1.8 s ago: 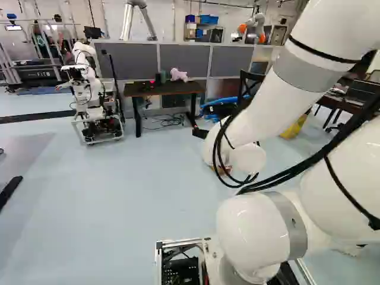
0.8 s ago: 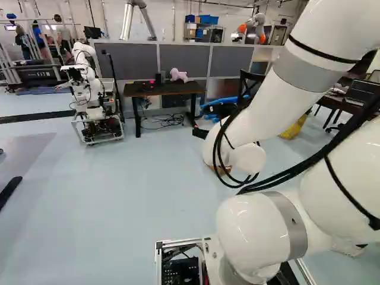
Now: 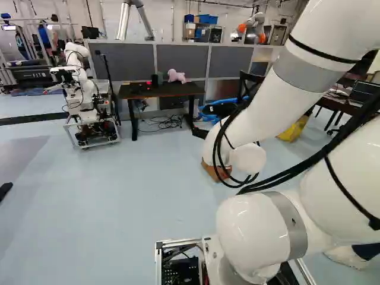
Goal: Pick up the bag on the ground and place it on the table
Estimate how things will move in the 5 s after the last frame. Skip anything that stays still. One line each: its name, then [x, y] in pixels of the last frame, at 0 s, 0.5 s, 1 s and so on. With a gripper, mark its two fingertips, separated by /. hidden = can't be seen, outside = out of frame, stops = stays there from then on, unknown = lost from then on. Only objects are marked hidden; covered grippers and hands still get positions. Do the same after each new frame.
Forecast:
brown paper bag: [216, 162] [205, 165] [196, 170] [196, 179] [197, 187] [198, 196] [199, 203] stops
robot's right gripper: [196, 128]/[222, 127] [196, 128]/[222, 127] [196, 128]/[222, 127] [196, 128]/[222, 127] [196, 128]/[222, 127] [196, 128]/[222, 127] [196, 127]/[222, 126] [195, 125]/[220, 124] [192, 130]/[216, 129] [189, 140]/[211, 138] [188, 149]/[209, 147]

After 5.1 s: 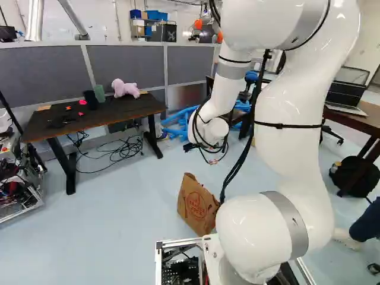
robot's right gripper: [187, 151]/[209, 149] [188, 161]/[209, 159] [191, 170]/[212, 167] [193, 176]/[214, 172] [196, 179]/[215, 175] [196, 182]/[214, 176] [196, 186]/[212, 179] [196, 191]/[210, 181] [196, 195]/[209, 184] [196, 198]/[209, 187] [196, 201]/[208, 190]

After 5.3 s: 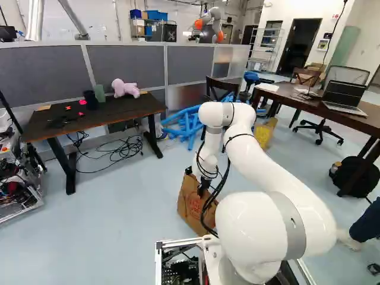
brown paper bag: [199, 205] [199, 206] [202, 203] [202, 202] [201, 204] [201, 205] [201, 206] [201, 203] [202, 201] [203, 199] [207, 197]
robot's right gripper: [198, 199]/[205, 194] [201, 197]/[202, 197] [202, 195]/[202, 195] [200, 195]/[201, 195] [197, 199]/[198, 199] [199, 203]/[199, 202] [200, 201]/[201, 201] [202, 197]/[202, 197] [203, 194]/[203, 194] [204, 192]/[204, 192] [208, 190]/[208, 190]

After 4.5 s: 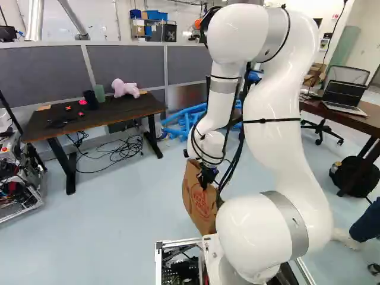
brown paper bag: [203, 199] [207, 197] [210, 194] [214, 190] [217, 186] [221, 181] [221, 174] [220, 167] [218, 161] [214, 153] [214, 148]
robot's right gripper: [204, 192]/[204, 192] [208, 190]/[208, 190] [211, 187]/[211, 187] [214, 180]/[215, 180] [220, 177]/[221, 176] [221, 170]/[222, 170] [219, 164]/[220, 164] [218, 154]/[218, 154] [214, 146]/[215, 146] [210, 139]/[211, 138] [209, 132]/[209, 132]

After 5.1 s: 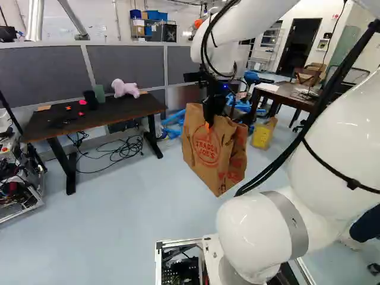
brown paper bag: [214, 147] [217, 144] [219, 137] [221, 131] stops
robot's right gripper: [209, 132]/[210, 132] [211, 127]/[212, 127] [213, 120]/[214, 119] [215, 112]/[216, 112] stops

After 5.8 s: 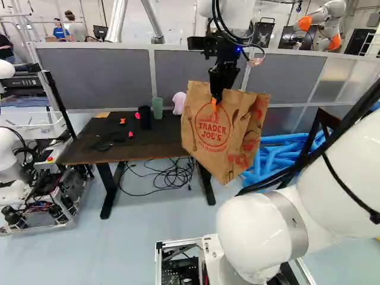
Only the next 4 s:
brown paper bag: [222, 129] [222, 128] [219, 123] [215, 118] [211, 112] [206, 110] [201, 112] [196, 115] [193, 118]
robot's right gripper: [216, 110]/[217, 110] [215, 109]/[216, 109] [212, 106]/[213, 105] [209, 101]/[210, 101] [206, 96]/[207, 96] [202, 94]/[203, 94] [197, 98]/[198, 98] [192, 102]/[192, 101] [188, 106]/[189, 106]

